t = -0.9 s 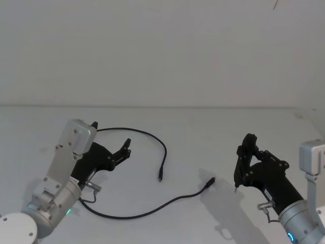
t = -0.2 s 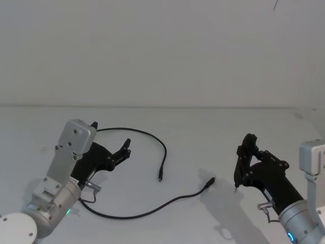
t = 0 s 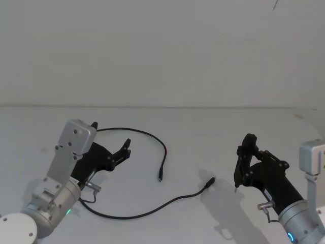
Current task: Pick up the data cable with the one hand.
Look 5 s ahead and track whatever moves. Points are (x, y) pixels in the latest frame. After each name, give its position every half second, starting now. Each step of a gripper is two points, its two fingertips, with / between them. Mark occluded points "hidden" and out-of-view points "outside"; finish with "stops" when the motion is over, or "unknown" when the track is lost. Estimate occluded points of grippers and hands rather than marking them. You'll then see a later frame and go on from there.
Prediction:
left gripper: (96, 123)/(129, 139) (96, 124)/(129, 141) (98, 129)/(130, 147) (105, 138)/(133, 158) (113, 148)/(138, 170) (128, 159)/(153, 180) (143, 168)/(168, 189) (156, 175)/(181, 198) (162, 181)/(186, 203) (167, 186)/(184, 202) (173, 191)/(178, 197)

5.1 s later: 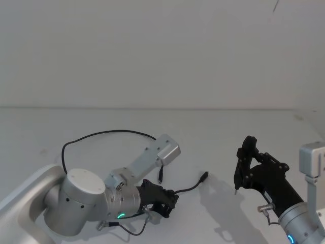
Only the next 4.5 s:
black data cable: (126, 172) (124, 169) (122, 167) (120, 166) (119, 165) stops
black voltage tester pen: (244, 162) (244, 148) (244, 135) (240, 126) (235, 121) (230, 116) (226, 116) (224, 117) (222, 119) (220, 120)
left gripper: (174, 192)/(177, 196) (170, 186)/(173, 190) (167, 180)/(170, 184) (164, 177)/(166, 181) (161, 175)/(164, 179) (158, 174)/(161, 178) stops
right gripper: (240, 151)/(251, 148) (240, 137)/(251, 134) (240, 123)/(252, 121) (237, 114)/(249, 112) (232, 109)/(243, 107) (227, 103)/(238, 102) (223, 103)/(234, 102) (220, 104)/(232, 102) (218, 106)/(229, 104) (216, 107)/(228, 105)

